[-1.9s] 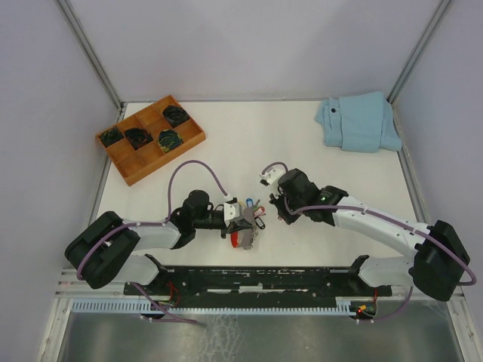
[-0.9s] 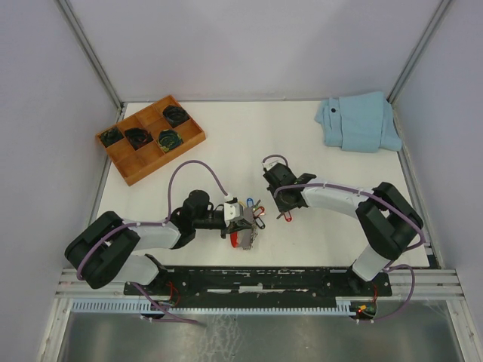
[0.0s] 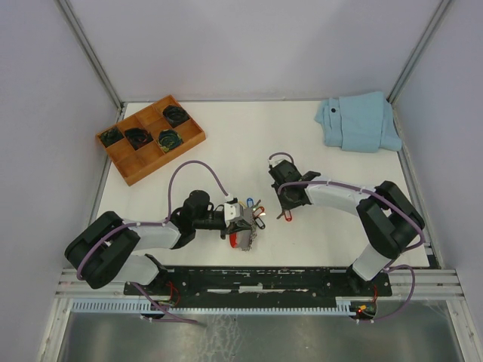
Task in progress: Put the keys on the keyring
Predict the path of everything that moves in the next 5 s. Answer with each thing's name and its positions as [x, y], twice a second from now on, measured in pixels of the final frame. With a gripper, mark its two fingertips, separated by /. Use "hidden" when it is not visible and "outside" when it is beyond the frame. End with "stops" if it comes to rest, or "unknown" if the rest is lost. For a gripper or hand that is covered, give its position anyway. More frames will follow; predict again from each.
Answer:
key with red tag: [285, 215] [285, 213] [281, 215] [266, 214] [260, 216] stops
robot's right gripper: [287, 206]/[287, 205] [285, 206]/[285, 206] [277, 211]/[277, 211] [265, 226]/[265, 226] [260, 228]/[260, 228] [256, 226]/[256, 226] stops

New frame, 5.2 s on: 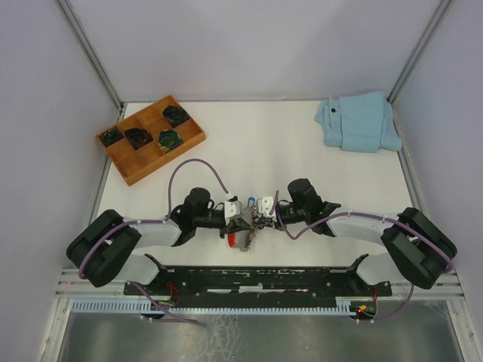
robot's left gripper: [251, 228]/[251, 228] [250, 227]/[250, 227] [250, 227]/[250, 227] [250, 228]/[250, 228] [251, 228]/[251, 228] [251, 227]/[251, 227] [251, 227]/[251, 227] [251, 225]/[251, 225] [250, 219]/[250, 219] [250, 215]/[251, 218] [255, 219]/[256, 226]

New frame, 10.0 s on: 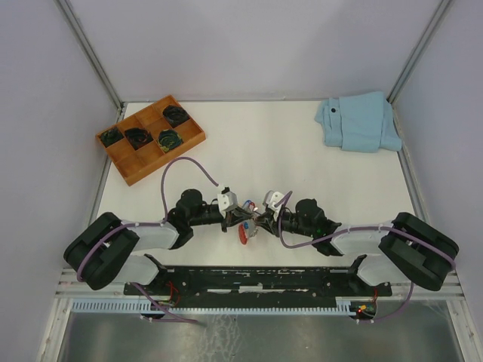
robot's right gripper: [253, 222]/[253, 221] [256, 223]/[256, 223] [259, 226]/[259, 226] [263, 221]/[264, 218] [259, 222]/[260, 219] [254, 229]/[255, 222] [256, 234]/[257, 225] [260, 233]/[262, 228] [255, 230]/[257, 225] [257, 227]/[257, 227] [259, 224]/[259, 224]

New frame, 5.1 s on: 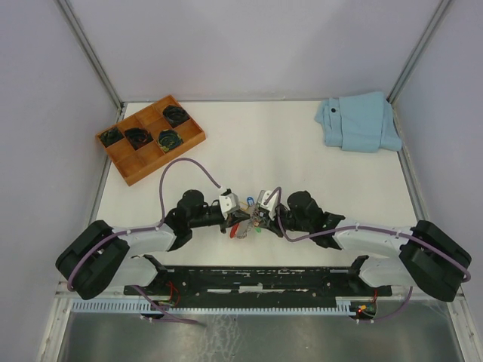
key with red tag: [256, 217] [255, 216] [255, 214] [256, 216] [256, 213] [257, 209] stops
robot's right gripper: [259, 224]/[259, 224] [255, 223]/[256, 221] [254, 221]/[254, 219] [258, 222]/[258, 222] [262, 221]/[263, 218] [257, 229]/[260, 223] [247, 228]/[252, 217] [253, 219]/[256, 215] [255, 219]/[256, 217] [252, 219]/[254, 215] [253, 218]/[253, 218]

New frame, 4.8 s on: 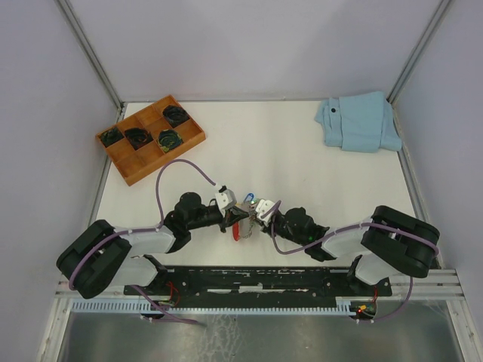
metal keyring holder with red handle and tagged keys: [245, 219] [247, 220] [248, 221] [252, 225] [254, 225] [254, 225] [254, 225] [256, 224] [252, 222] [248, 221] [246, 220]
key with red tag: [255, 209] hidden hidden [266, 209] [268, 210] [268, 210] [269, 210] hidden hidden hidden [266, 222]
robot's left gripper: [249, 214]/[249, 214] [249, 214]/[249, 214] [249, 214]/[250, 218] [254, 219]/[255, 224] [260, 223]/[260, 229] [263, 219]/[263, 226] [263, 223]/[263, 224] [264, 220]/[264, 220] [258, 215]/[258, 215] stops
robot's right gripper: [252, 218]/[252, 217] [258, 218]/[258, 218] [260, 218]/[260, 218] [262, 223]/[262, 223] [263, 221]/[263, 221] [263, 221]/[263, 221] [264, 219]/[264, 219] [269, 218]/[269, 218] [270, 216]/[270, 216] [266, 220]/[266, 220] [261, 222]/[261, 222]

